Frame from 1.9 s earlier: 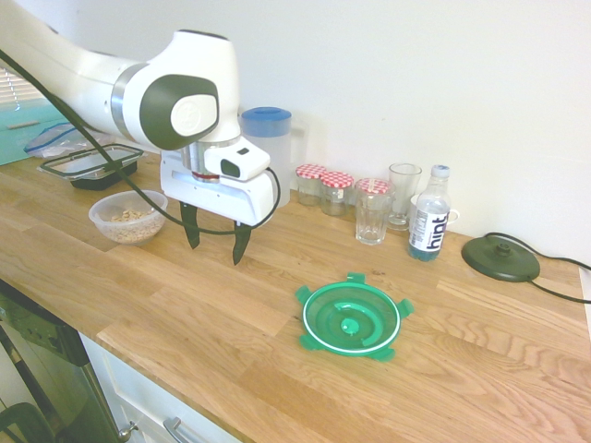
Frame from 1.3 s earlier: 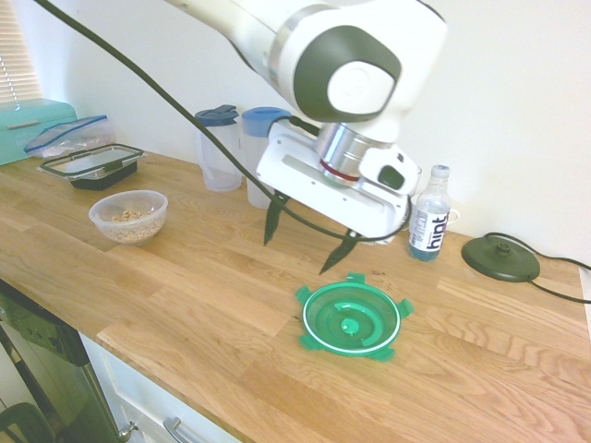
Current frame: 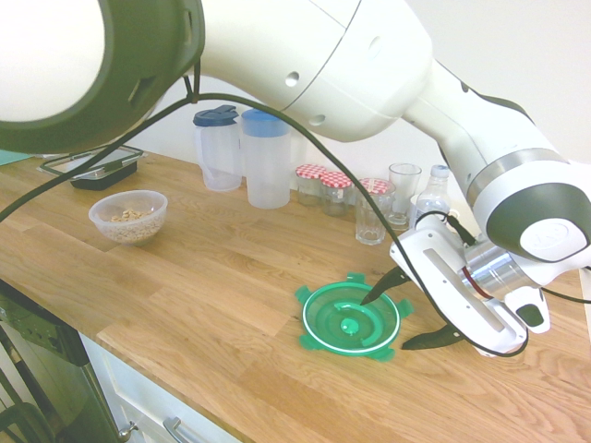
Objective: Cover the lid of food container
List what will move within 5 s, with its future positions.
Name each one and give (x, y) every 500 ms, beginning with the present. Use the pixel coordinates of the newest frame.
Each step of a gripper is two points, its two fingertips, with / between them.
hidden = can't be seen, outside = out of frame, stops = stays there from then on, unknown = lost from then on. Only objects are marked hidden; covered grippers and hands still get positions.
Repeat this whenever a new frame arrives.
green round container lid: (352, 317) (352, 317) (352, 317) (352, 317) (347, 315) (339, 312) (334, 266) (292, 216) (251, 171) (219, 165) (173, 162)
gripper: (402, 344)/(367, 303) (395, 337)/(363, 299) (382, 334)/(352, 296) (387, 359)/(362, 327) (375, 340)/(361, 324) (365, 330)/(364, 328) (382, 275)/(382, 275) (345, 195)/(345, 195) (272, 146)/(272, 146) (223, 131)/(223, 131) (170, 130)/(170, 130)

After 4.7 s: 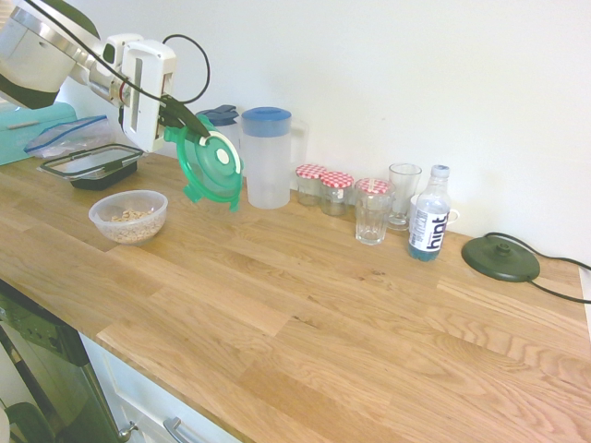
green round container lid: (209, 162) (161, 164) (134, 169) (129, 174) (125, 180) (125, 184) (125, 187) (124, 189) (123, 194) (123, 198) (123, 203)
gripper: (211, 132)/(211, 132) (147, 127)/(147, 127) (126, 137)/(126, 137) (118, 145)/(118, 145) (115, 151)/(115, 151) (115, 153)/(115, 153) (116, 157)/(116, 157) (113, 157)/(114, 161) (98, 160)/(102, 178) (76, 157)/(80, 189) (55, 159)/(54, 193)

